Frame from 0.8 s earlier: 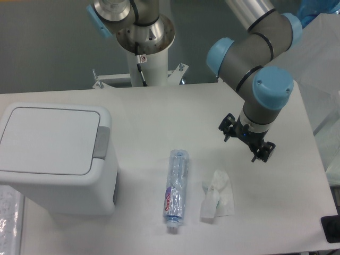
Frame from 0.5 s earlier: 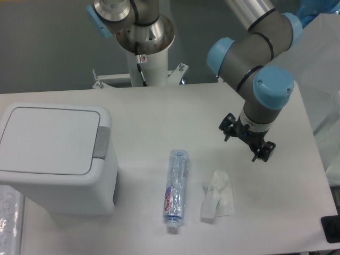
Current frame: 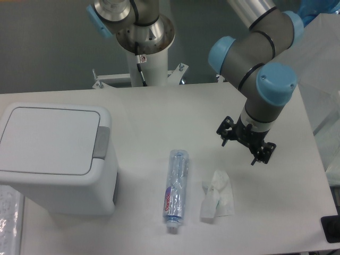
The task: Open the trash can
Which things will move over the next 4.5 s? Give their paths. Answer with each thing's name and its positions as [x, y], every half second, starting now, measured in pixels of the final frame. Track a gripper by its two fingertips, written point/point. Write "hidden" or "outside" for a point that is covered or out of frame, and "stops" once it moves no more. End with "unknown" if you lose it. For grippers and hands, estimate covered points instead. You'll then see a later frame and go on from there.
white trash can lid: [49, 141] [49, 141] [49, 141] [49, 141] [49, 141] [49, 141] [48, 139] [37, 134] [19, 128] [7, 123]
gripper: [255, 161]/[227, 144] [234, 169]/[202, 157] [194, 173]/[159, 160] [162, 164]/[124, 148] [141, 162]/[104, 144] [141, 164]/[105, 147] [140, 165]/[104, 148] [141, 167]/[105, 150] [155, 164]/[117, 148] [211, 167]/[174, 158]

